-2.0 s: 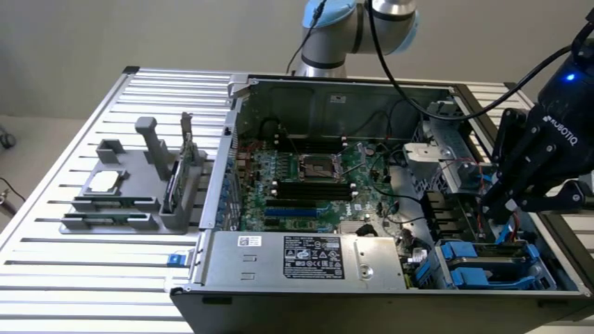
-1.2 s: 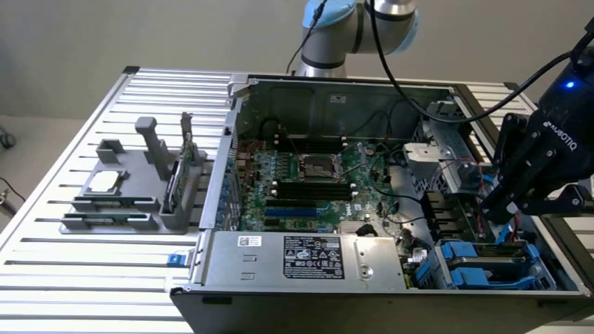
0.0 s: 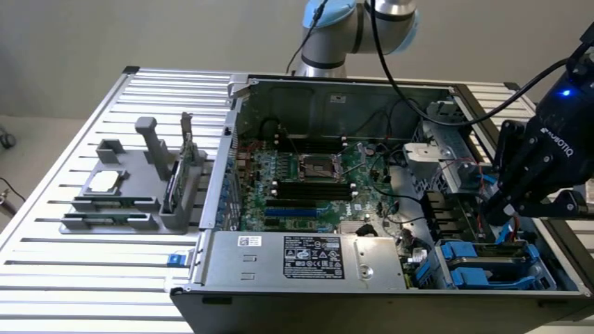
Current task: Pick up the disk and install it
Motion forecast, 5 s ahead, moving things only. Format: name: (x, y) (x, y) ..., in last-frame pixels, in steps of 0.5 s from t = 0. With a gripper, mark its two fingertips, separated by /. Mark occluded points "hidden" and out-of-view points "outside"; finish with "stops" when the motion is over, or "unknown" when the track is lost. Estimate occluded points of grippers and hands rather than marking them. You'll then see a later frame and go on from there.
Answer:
black Robotiq gripper: (480, 212)/(489, 223) (480, 213)/(489, 223) (480, 216)/(489, 226) (481, 221)/(490, 231) (481, 226)/(490, 236) (480, 229)/(489, 239) (479, 232)/(488, 241) (478, 233)/(487, 243) stops

